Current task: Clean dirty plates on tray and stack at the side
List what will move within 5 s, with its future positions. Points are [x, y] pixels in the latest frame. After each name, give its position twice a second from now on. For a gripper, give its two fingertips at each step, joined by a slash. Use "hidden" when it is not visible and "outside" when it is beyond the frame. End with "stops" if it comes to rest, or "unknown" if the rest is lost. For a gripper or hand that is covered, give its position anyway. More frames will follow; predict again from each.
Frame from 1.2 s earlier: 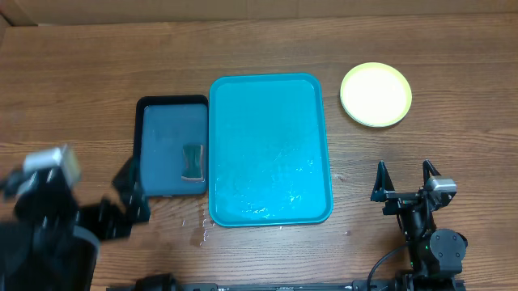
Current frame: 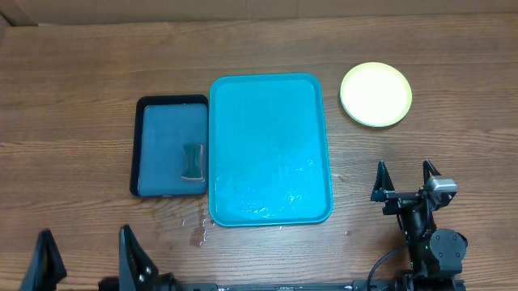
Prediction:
robot's left gripper: [46, 225]/[121, 220] [77, 179]/[148, 188] [120, 157]/[169, 163] [141, 171]/[179, 166] stops

